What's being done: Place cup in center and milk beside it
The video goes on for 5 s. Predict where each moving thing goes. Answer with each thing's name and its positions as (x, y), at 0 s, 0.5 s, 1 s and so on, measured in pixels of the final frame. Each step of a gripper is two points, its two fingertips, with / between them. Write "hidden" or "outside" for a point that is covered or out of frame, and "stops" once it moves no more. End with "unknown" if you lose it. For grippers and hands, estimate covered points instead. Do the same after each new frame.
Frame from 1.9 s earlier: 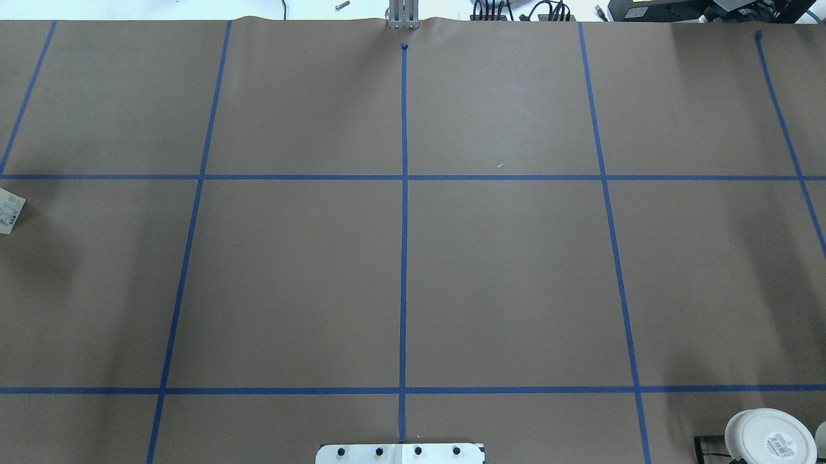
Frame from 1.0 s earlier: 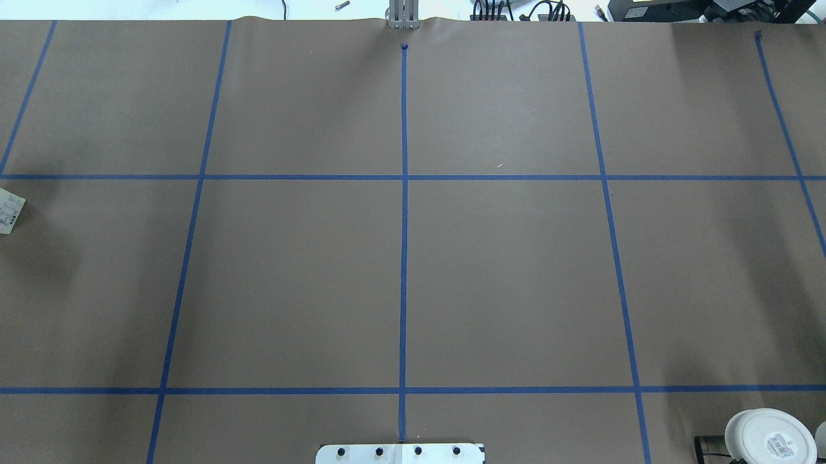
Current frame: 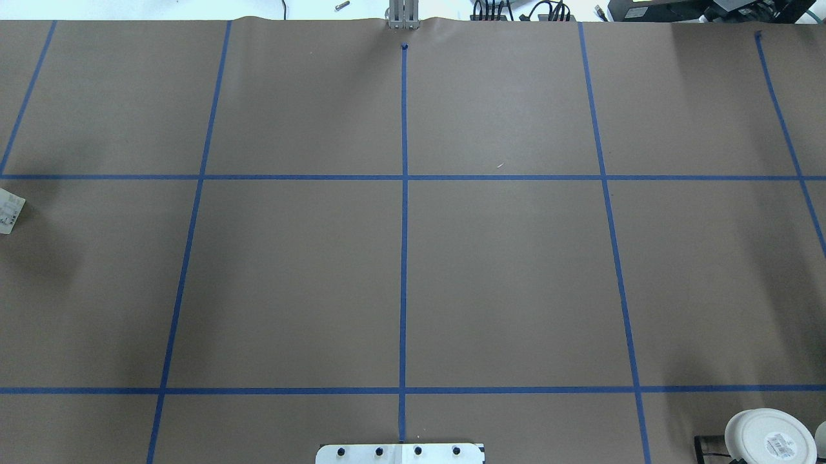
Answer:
white mug: hidden hidden hidden hidden (809, 208) (676, 187) (555, 174) (498, 204) (442, 235) (407, 254) (407, 254)
right gripper: outside outside outside outside outside outside (546, 161)/(555, 155) (485, 195)/(493, 190) (423, 229)/(431, 225) (382, 235)/(393, 231) (375, 196)/(394, 192)

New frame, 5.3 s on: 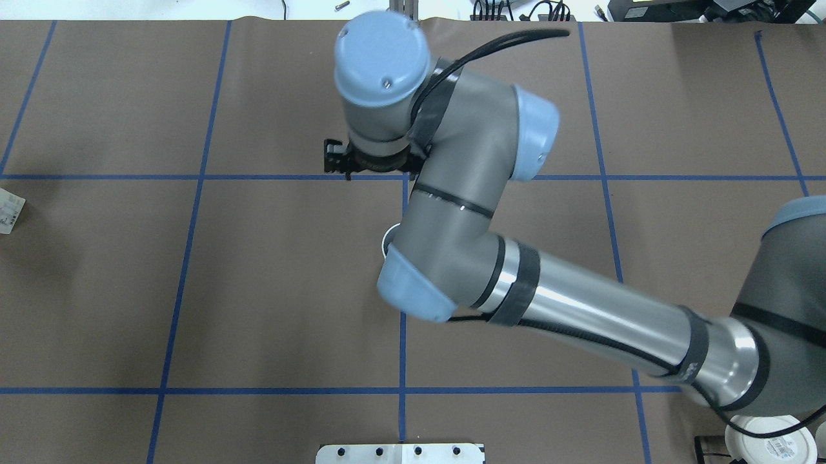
right gripper: (372, 174)/(395, 170) (530, 136)/(539, 126) (679, 101)/(676, 85) outside outside outside outside outside outside outside outside

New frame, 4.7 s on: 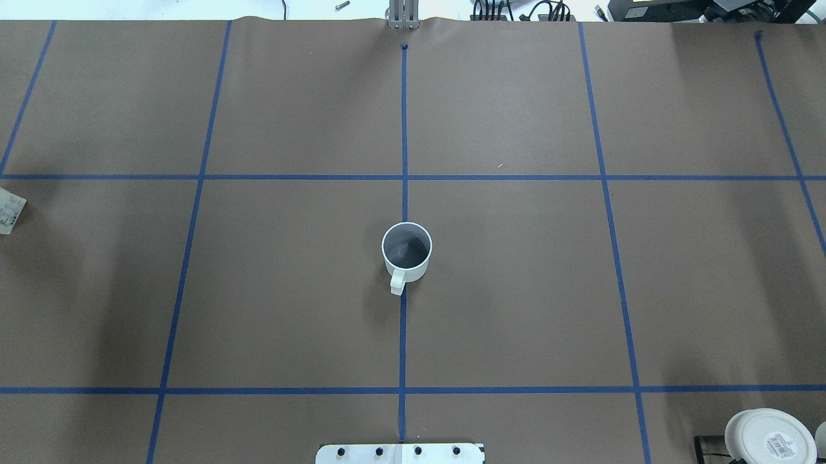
blue and white milk carton: (6, 210) (7, 209) (15, 203) (104, 213) (193, 222) (274, 237) (335, 251) (348, 248) (356, 245) stops
left gripper: outside outside outside outside outside (259, 210)/(258, 198) (330, 230)/(327, 217) (343, 226)/(340, 213) (351, 225)/(347, 205) (335, 210)/(330, 186) (264, 182)/(264, 159)

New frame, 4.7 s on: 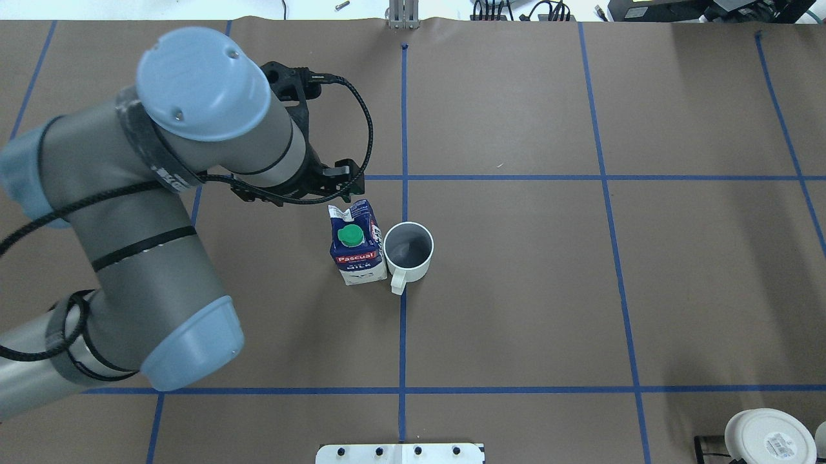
left gripper: (323, 198)/(319, 175) (214, 169)/(218, 146) outside outside outside outside outside outside outside outside outside

